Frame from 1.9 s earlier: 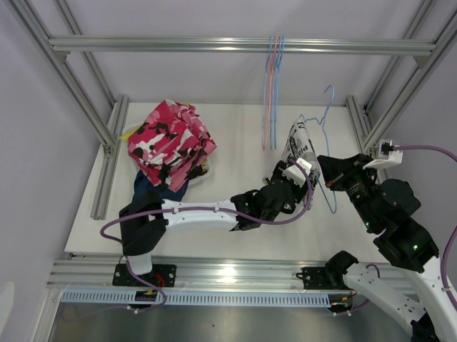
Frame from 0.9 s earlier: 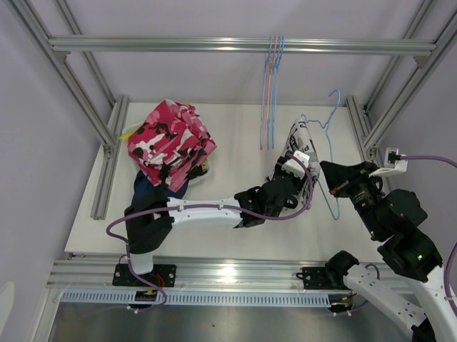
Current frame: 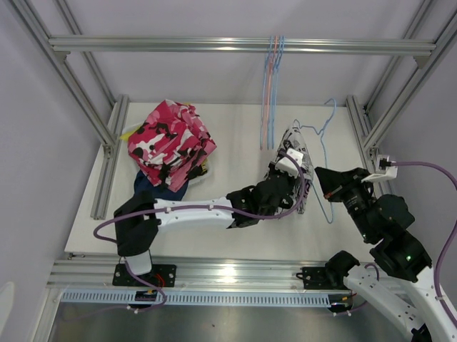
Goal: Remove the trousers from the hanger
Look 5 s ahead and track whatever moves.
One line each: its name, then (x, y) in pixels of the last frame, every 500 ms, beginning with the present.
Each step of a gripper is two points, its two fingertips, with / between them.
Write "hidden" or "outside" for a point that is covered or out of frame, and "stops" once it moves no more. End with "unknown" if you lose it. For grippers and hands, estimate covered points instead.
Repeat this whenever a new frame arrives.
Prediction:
black-and-white newspaper-print trousers: (292, 170) (294, 185) (252, 174) (174, 171) (140, 174) (155, 163) (166, 150) (169, 146) stops
light blue wire hanger: (316, 160) (313, 169) (310, 177) (308, 181) (306, 183) (304, 180) (308, 176) (312, 174) (316, 155) (312, 124) (302, 103)
robot's left gripper: (292, 165)/(293, 166) (293, 168)/(294, 169) (250, 161)/(252, 162) (144, 154)/(145, 155) (110, 142)/(111, 141) (145, 134)/(146, 133) (164, 109)/(165, 108) (169, 131)/(190, 118) (155, 115)/(181, 105) (163, 144)/(188, 140) (161, 142)/(186, 138)
robot's right gripper: (317, 167)/(317, 167) (311, 175)/(311, 175) (310, 184)/(310, 184) (309, 188)/(309, 188) (305, 191)/(305, 191) (302, 187)/(302, 187) (306, 184)/(306, 184) (310, 183)/(310, 183) (316, 171)/(316, 171) (318, 135)/(318, 135) (303, 110)/(303, 110)

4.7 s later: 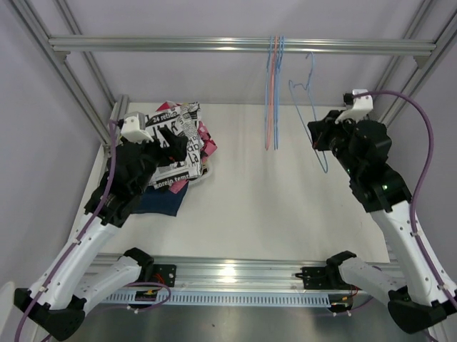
light blue wire hanger: (309, 112) (298, 98) (301, 95) (302, 90) (301, 84) (288, 92) (274, 91) (268, 91) (274, 92) stops
robot's left gripper: (160, 141)/(186, 137) (161, 142)/(186, 138) (161, 142)/(186, 138) (159, 141)/(185, 137) (159, 141)/(184, 137) (157, 141)/(183, 136) (157, 141)/(183, 136) (157, 141)/(183, 137) (157, 141)/(183, 137) (158, 143)/(186, 142) (131, 171)/(157, 168)
robot's right gripper: (311, 122)/(311, 122) (301, 110)/(301, 110) (299, 112)/(299, 112) (313, 104)/(313, 104) (304, 95)/(304, 95) (287, 106)/(287, 106) (274, 106)/(274, 106) (263, 114)/(269, 113) (262, 135)/(287, 132) (283, 167)/(310, 161) (315, 172)/(345, 171)

